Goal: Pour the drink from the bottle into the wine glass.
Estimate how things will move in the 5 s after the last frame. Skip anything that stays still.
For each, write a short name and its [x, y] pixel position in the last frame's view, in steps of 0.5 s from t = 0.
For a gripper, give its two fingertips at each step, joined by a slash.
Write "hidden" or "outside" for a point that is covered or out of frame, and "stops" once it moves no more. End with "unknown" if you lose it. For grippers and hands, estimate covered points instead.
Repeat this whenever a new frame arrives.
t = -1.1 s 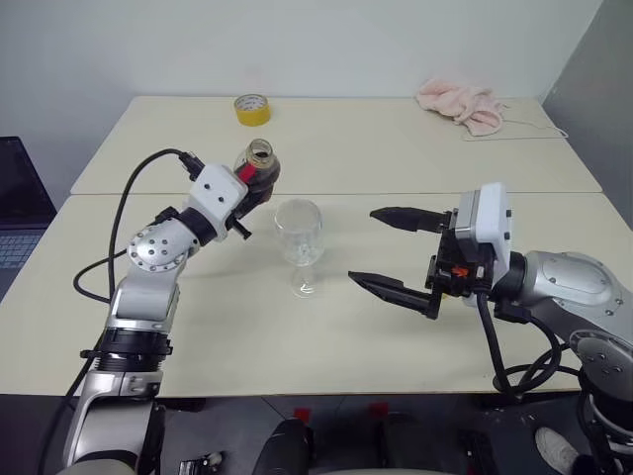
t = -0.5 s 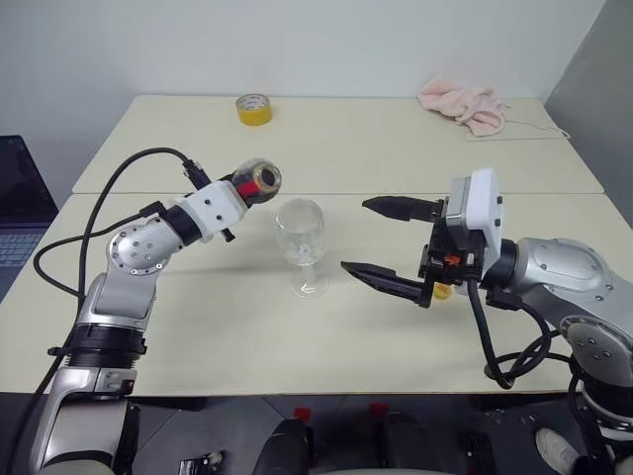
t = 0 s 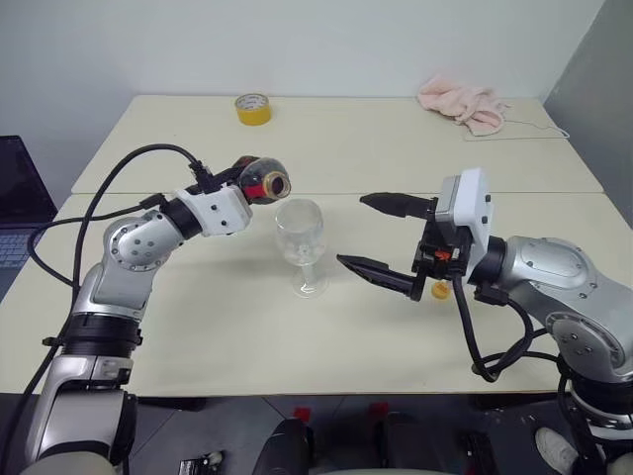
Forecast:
plastic bottle of dark drink: [257, 178] [254, 172] [254, 166] [252, 162] [250, 159] stops
left gripper: [251, 162]/[257, 191] [257, 155]/[253, 185] [259, 150]/[252, 180] [256, 146]/[250, 176] [254, 141]/[248, 171] [253, 139]/[247, 169] stops

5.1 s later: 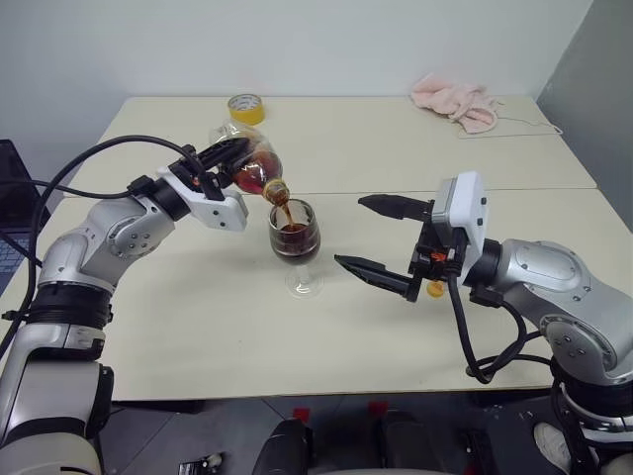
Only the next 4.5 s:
plastic bottle of dark drink: [246, 156] [246, 156] [246, 156] [248, 156] [251, 158] [241, 163] [226, 182] [210, 201] [200, 210] [199, 209]
left gripper: [249, 140]/[244, 169] [249, 139]/[244, 169] [249, 138]/[244, 168] [247, 139]/[248, 168] [243, 143]/[255, 169] [225, 152]/[253, 170] [209, 175]/[240, 186] [193, 198]/[226, 202] [180, 211]/[220, 213] [172, 214]/[229, 219]
right gripper: [358, 201]/[333, 256] [357, 201]/[333, 257] [357, 201]/[333, 258] [357, 201]/[333, 258] [356, 200]/[332, 258] [352, 201]/[329, 259] [346, 201]/[324, 260] [341, 202]/[320, 260] [338, 203]/[318, 260] [343, 208]/[321, 261]

